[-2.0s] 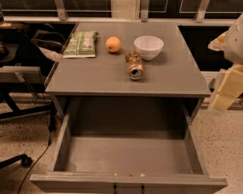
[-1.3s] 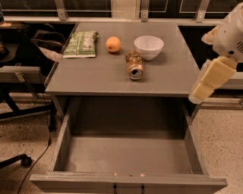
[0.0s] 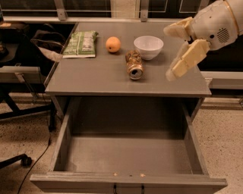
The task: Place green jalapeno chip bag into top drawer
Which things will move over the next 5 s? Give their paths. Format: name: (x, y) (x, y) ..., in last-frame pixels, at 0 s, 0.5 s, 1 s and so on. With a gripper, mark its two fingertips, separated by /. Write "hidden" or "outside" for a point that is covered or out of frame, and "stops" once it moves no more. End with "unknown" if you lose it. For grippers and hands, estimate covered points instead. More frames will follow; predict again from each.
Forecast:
robot gripper: (169, 77)/(165, 30) (160, 72)/(166, 28) (152, 67)/(167, 26) (143, 61)/(165, 23) (134, 56)/(156, 21) (127, 54)/(149, 21) (114, 54)/(142, 27) (102, 50)/(129, 26) (92, 45)/(115, 20) (88, 44)/(111, 20) (85, 43)/(107, 19)

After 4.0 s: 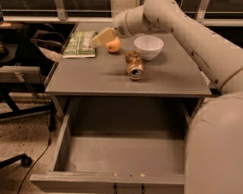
robot gripper: (92, 45)/(115, 20) (88, 44)/(111, 20) (85, 43)/(107, 19) (81, 43)/(102, 19) (76, 45)/(96, 21) (75, 48)/(94, 25) (74, 51)/(92, 28) (73, 53)/(90, 30) (72, 56)/(89, 33) (72, 55)/(85, 37) (73, 52)/(80, 42)

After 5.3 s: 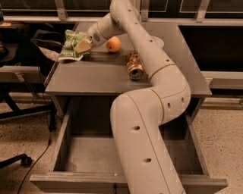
green jalapeno chip bag: (75, 46) (77, 45) (78, 43) (82, 45) (86, 47) (86, 52) (86, 59) (84, 63) (84, 75) (87, 88) (88, 98)
robot gripper: (75, 50)/(77, 46) (76, 48)/(78, 45) (77, 46)/(79, 43) (81, 48)/(84, 45) (86, 50)/(88, 47) (86, 55)/(88, 52) (86, 62)/(88, 58) (84, 66)/(86, 63) (85, 79)/(87, 75) (87, 94)/(88, 90) (87, 104)/(89, 100)

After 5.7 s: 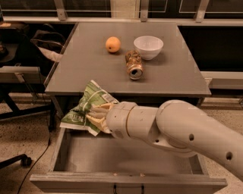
green jalapeno chip bag: (89, 110) (92, 119) (96, 124) (96, 127) (95, 135) (93, 138) (95, 141) (97, 140) (97, 139) (97, 139) (99, 142)
robot gripper: (86, 116)/(88, 112) (88, 125)/(90, 122) (90, 131)/(93, 128) (91, 134)/(93, 131) (92, 140)/(94, 137) (91, 145)/(93, 141) (92, 147)/(93, 143) (93, 145)/(95, 142) (93, 145)/(95, 142) (93, 145)/(95, 142) (91, 149)/(99, 137)

